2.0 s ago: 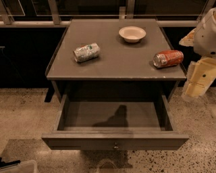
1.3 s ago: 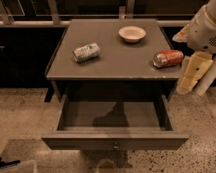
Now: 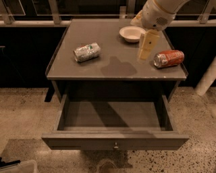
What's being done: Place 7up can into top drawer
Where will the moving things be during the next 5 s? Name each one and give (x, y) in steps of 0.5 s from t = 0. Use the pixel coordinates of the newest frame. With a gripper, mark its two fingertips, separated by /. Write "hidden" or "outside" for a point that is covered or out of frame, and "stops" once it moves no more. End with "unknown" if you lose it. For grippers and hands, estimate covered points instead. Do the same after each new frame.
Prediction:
robot gripper: (141, 61)/(132, 23) (134, 59)/(125, 22) (131, 58)/(124, 23) (125, 56)/(119, 23) (120, 54)/(115, 23) (113, 56)/(110, 28) (111, 57)/(109, 30) (107, 60)/(105, 33) (104, 62)/(102, 36) (99, 61)/(97, 36) (95, 61)/(93, 38)

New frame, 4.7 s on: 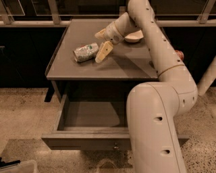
silver 7up can: (87, 52) (87, 52) (86, 52) (85, 51) (84, 51) (88, 54) (94, 47) (97, 33) (88, 28) (87, 44) (99, 63)
robot gripper: (98, 61)/(96, 35) (93, 61)/(92, 39) (91, 59)/(90, 42) (90, 57)/(90, 43) (90, 58)/(90, 44) (94, 60)/(95, 46) (100, 55)/(102, 40) (104, 45)/(108, 26) (94, 43)/(101, 20) (92, 60)/(101, 39) (100, 78)/(112, 61)

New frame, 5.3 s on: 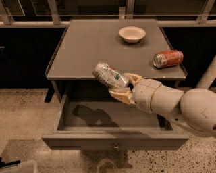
silver 7up can: (111, 77) (116, 79) (121, 82) (126, 85) (128, 87) (128, 90) (130, 97) (131, 101) (132, 103) stops
robot gripper: (110, 90)/(123, 75) (115, 92)/(128, 79) (119, 95)/(133, 82) (123, 97)/(137, 86) (125, 99)/(139, 89) (125, 101)/(139, 93) (127, 108)/(140, 101) (128, 111)/(142, 105) (128, 113)/(142, 107) stops

